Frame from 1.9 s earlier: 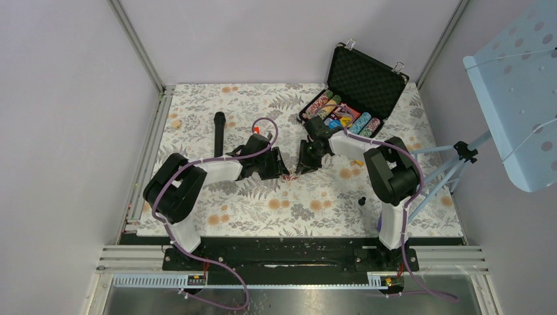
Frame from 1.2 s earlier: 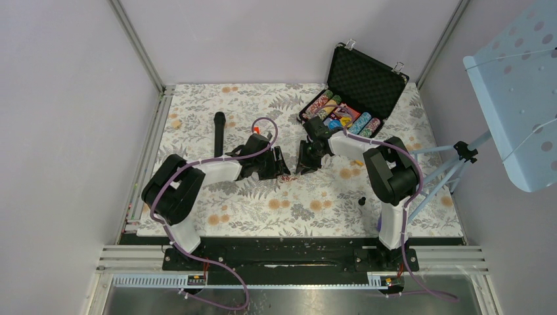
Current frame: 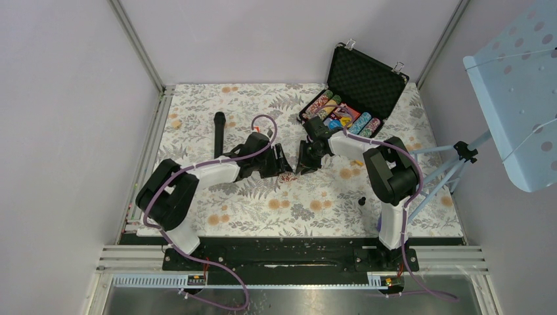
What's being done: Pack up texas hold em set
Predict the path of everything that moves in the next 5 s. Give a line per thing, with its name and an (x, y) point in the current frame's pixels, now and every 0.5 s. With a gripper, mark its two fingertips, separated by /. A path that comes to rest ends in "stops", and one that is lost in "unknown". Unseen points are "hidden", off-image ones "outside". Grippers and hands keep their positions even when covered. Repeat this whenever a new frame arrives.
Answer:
robot's left gripper: (280, 173)/(292, 170) (280, 175)/(292, 172) (280, 175)/(292, 172) (279, 176)/(291, 173) (281, 178)/(293, 174) (284, 177)/(295, 174) (286, 176)/(296, 173) (287, 175)/(295, 172) (289, 173)/(293, 172) (289, 172)/(293, 172) (301, 175)/(305, 177)
robot's right gripper: (297, 173)/(301, 173) (296, 173)/(301, 174) (296, 173)/(301, 174) (296, 173)/(301, 174) (296, 173)/(301, 174) (296, 173)/(300, 174) (296, 173)/(300, 174) (296, 173)/(300, 174) (296, 173)/(300, 174) (311, 168)/(320, 170) (326, 163)/(336, 167)

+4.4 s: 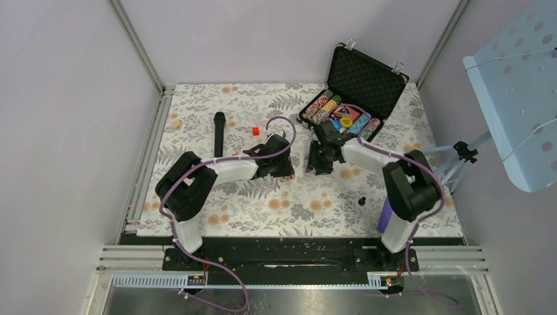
robot's left gripper: (289, 172)/(293, 172) (301, 174)/(305, 175) (298, 175)/(303, 177) (298, 175)/(303, 176) (298, 175)/(303, 176) (291, 174)/(296, 175) (292, 178)/(297, 179) (293, 178)/(298, 180) (293, 180)/(297, 182) (292, 178)/(297, 179) (284, 162)/(288, 162)
robot's right gripper: (307, 170)/(316, 173) (325, 162)/(335, 165) (332, 166)/(343, 170) (333, 166)/(343, 170) (333, 166)/(344, 170) (333, 164)/(348, 169) (332, 166)/(347, 171) (331, 166)/(347, 171) (331, 166)/(347, 171) (330, 164)/(349, 169) (310, 176)/(326, 166)

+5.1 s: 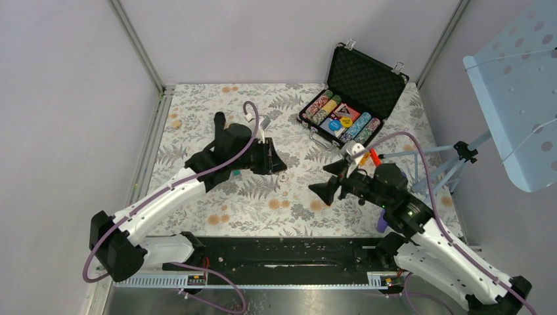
robot's left gripper: (282, 166)/(286, 166) (284, 180)/(287, 180) (285, 184)/(288, 184) (286, 183)/(290, 183) stops
robot's right gripper: (308, 185)/(322, 168) (293, 201)/(300, 175) (280, 200)/(287, 173) (274, 189)/(281, 170) (275, 188)/(280, 173) stops

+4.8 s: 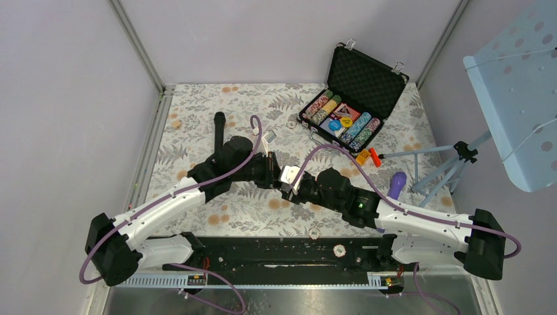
robot's right gripper: (278, 187)/(282, 175) (277, 191)/(287, 169) (289, 194)/(299, 171) (290, 200)/(297, 176) (286, 195)/(292, 176) (286, 193)/(290, 180) stops

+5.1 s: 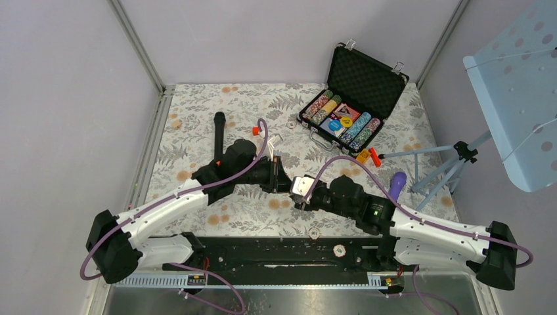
robot's left gripper: (295, 188)/(297, 188) (290, 177)/(291, 177) (287, 171)/(288, 172) (286, 176)/(287, 177) (287, 179)/(287, 181) (287, 179)/(287, 180) (287, 176)/(287, 182) (287, 179)/(288, 185) stops
robot's right gripper: (290, 194)/(294, 182) (297, 188)/(309, 167) (300, 184)/(311, 167) (289, 190)/(296, 174) (286, 187)/(289, 176) (284, 185)/(285, 181) (285, 181)/(285, 181) (286, 181)/(286, 181) (288, 184)/(288, 184) stops

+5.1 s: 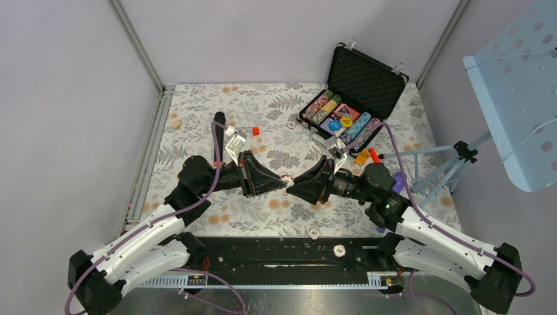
robot's left gripper: (286, 181)/(286, 182) (287, 181)/(287, 183) (287, 182)/(287, 183) (287, 182)/(287, 184) (277, 169)/(284, 180) (246, 167)/(266, 165) (232, 161)/(256, 162) (230, 163)/(253, 164) stops
robot's right gripper: (286, 188)/(288, 182) (286, 187)/(287, 183) (286, 187)/(287, 182) (287, 187)/(287, 184) (294, 172)/(295, 170) (313, 107)/(315, 106) (304, 96)/(306, 94) (305, 111)/(307, 110) (308, 115)/(310, 114) stops

